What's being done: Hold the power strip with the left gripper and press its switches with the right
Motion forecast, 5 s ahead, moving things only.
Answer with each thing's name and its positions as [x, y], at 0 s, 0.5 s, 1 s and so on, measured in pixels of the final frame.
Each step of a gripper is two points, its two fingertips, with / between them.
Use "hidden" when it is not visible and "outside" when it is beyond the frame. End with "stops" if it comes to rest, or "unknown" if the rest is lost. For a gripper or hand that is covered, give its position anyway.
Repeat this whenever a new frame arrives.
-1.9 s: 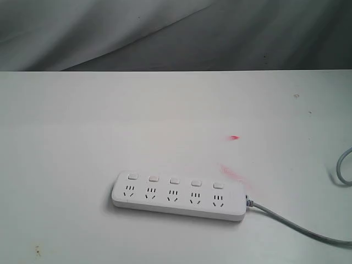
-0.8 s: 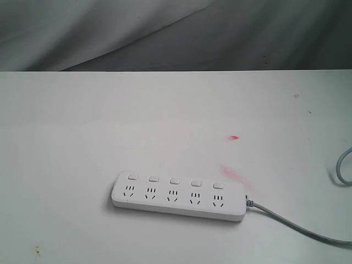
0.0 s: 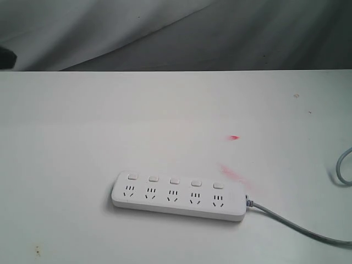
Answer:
robot's left gripper: [15, 58]/[15, 58] [18, 98]/[18, 99] [24, 90]/[25, 90] [53, 136]/[53, 137] [104, 155]/[92, 189] [126, 162]/[113, 198] [129, 171]/[116, 204] [130, 172]/[119, 199] stops

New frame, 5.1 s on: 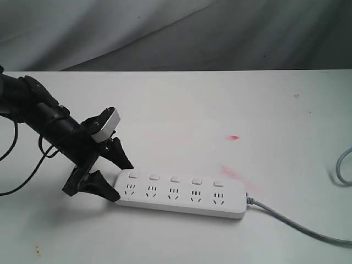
robot's right gripper: outside outside outside outside [250, 63]/[250, 63] [174, 128]/[184, 112] [138, 154]/[147, 136] [125, 168]/[133, 147] [128, 168]/[135, 146] [126, 175]/[134, 153] [131, 174]/[139, 152]

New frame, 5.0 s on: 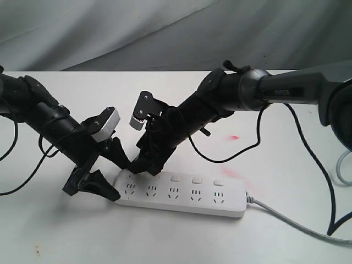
robot's right gripper: [131, 174]/[139, 152] [133, 177]/[139, 154] [129, 179]/[137, 155] [125, 172]/[135, 148] [141, 148]/[150, 124] [149, 175]/[158, 151] [153, 178]/[162, 153] [148, 175]/[158, 150] [171, 135]/[180, 111] [170, 169]/[179, 146] [170, 171]/[180, 148]

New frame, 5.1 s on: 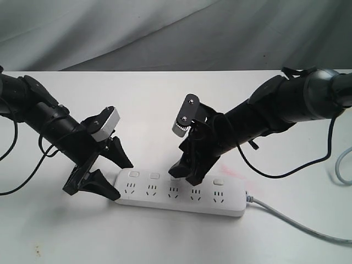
robot's right gripper: [171, 174]/[181, 151] [172, 176]/[182, 154] [172, 182]/[183, 160] [174, 145]/[186, 121] [193, 159]/[207, 136] [194, 176]/[207, 154] [194, 177]/[207, 155] [194, 182]/[207, 161] [194, 180]/[208, 160] [213, 152]/[230, 132] [217, 179]/[233, 159]

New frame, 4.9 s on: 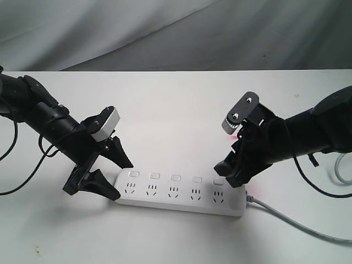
robot's right gripper: [217, 172]/[233, 152] [217, 179]/[233, 159] [213, 185]/[230, 167] [218, 187]/[235, 170] [220, 164]/[239, 146] outside outside outside outside outside outside

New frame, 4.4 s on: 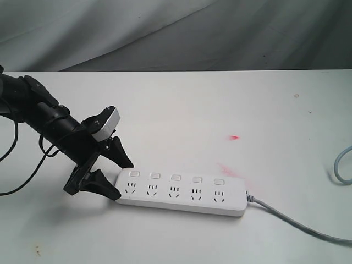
robot's left gripper: [130, 170]/[120, 197] [130, 170]/[120, 197] [130, 170]/[120, 197] [130, 170]/[120, 197] [130, 170]/[120, 197] [130, 170]/[120, 197] [130, 165]/[118, 201] [122, 88]/[126, 100] outside outside outside

